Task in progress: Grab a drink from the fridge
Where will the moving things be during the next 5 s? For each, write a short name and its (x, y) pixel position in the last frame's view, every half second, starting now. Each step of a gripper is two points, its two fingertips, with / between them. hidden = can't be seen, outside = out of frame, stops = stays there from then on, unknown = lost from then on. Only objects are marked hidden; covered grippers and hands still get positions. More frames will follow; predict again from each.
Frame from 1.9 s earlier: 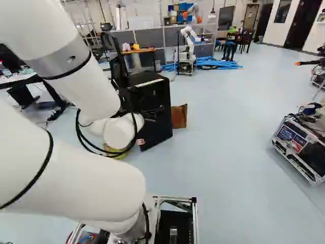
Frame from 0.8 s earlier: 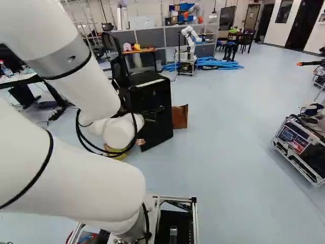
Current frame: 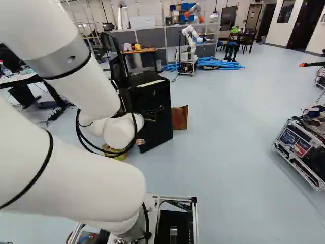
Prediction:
black mini fridge door: (152, 116) (154, 117) (162, 119) (170, 120) (178, 123) (183, 126) (186, 128) (188, 129) stops

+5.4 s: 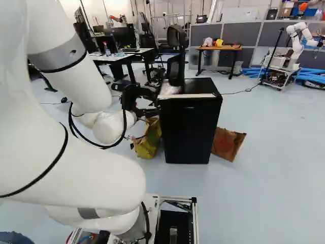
black gripper with orange fingertips: (137, 103)/(160, 109) (138, 104)/(160, 110) (139, 105)/(159, 111) (140, 105)/(160, 111) (142, 106)/(161, 112) (145, 107)/(163, 113) (147, 108)/(164, 114) (149, 108)/(165, 113) (151, 106)/(166, 112) (152, 105)/(166, 111) (153, 104)/(167, 111)

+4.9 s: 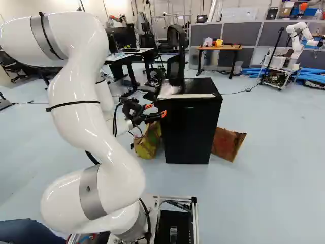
black gripper with orange fingertips: (153, 105)/(167, 111) (153, 104)/(167, 111) (154, 103)/(167, 111) (155, 101)/(167, 110) (155, 101)/(167, 109) (157, 100)/(168, 110) (157, 100)/(168, 110) (158, 100)/(169, 110) (159, 100)/(170, 112) (160, 102)/(170, 114) (160, 105)/(171, 117)

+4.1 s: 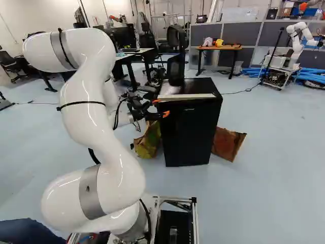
black mini fridge door: (189, 132) (189, 133) (189, 133) (189, 135) (190, 137) (190, 138) (191, 140) (193, 142) (196, 144) (198, 146) (200, 147)
black gripper with orange fingertips: (159, 101)/(170, 112) (160, 103)/(170, 115) (160, 105)/(171, 117) (160, 107)/(171, 120) (161, 111)/(172, 124) (164, 114)/(173, 129) (167, 116)/(173, 132) (170, 120)/(173, 138) (177, 125)/(176, 146) (185, 129)/(179, 151) (192, 130)/(183, 153)

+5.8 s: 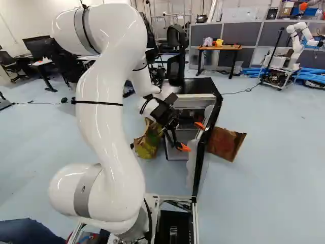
black mini fridge door: (204, 149) (209, 150) (215, 152) (223, 154) (231, 154) (237, 154) stops
black gripper with orange fingertips: (205, 129)/(191, 150) (213, 129)/(198, 149) (222, 129)/(204, 149) (230, 130)/(211, 148) (240, 130)/(218, 148) (247, 131)/(224, 148) (242, 124)/(228, 144) (237, 118)/(231, 140) (229, 112)/(231, 134) (215, 106)/(225, 126) (206, 103)/(220, 120)

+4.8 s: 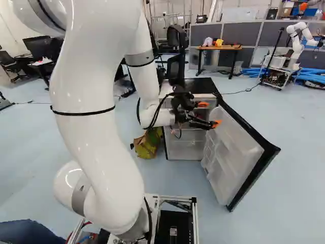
black gripper with orange fingertips: (209, 104)/(222, 121) (201, 102)/(218, 117) (196, 101)/(215, 115) (192, 102)/(214, 114) (188, 105)/(211, 115) (179, 107)/(202, 115) (177, 111)/(200, 118) (176, 115)/(199, 121) (175, 118)/(198, 124) (175, 120)/(197, 125) (175, 120)/(195, 125)

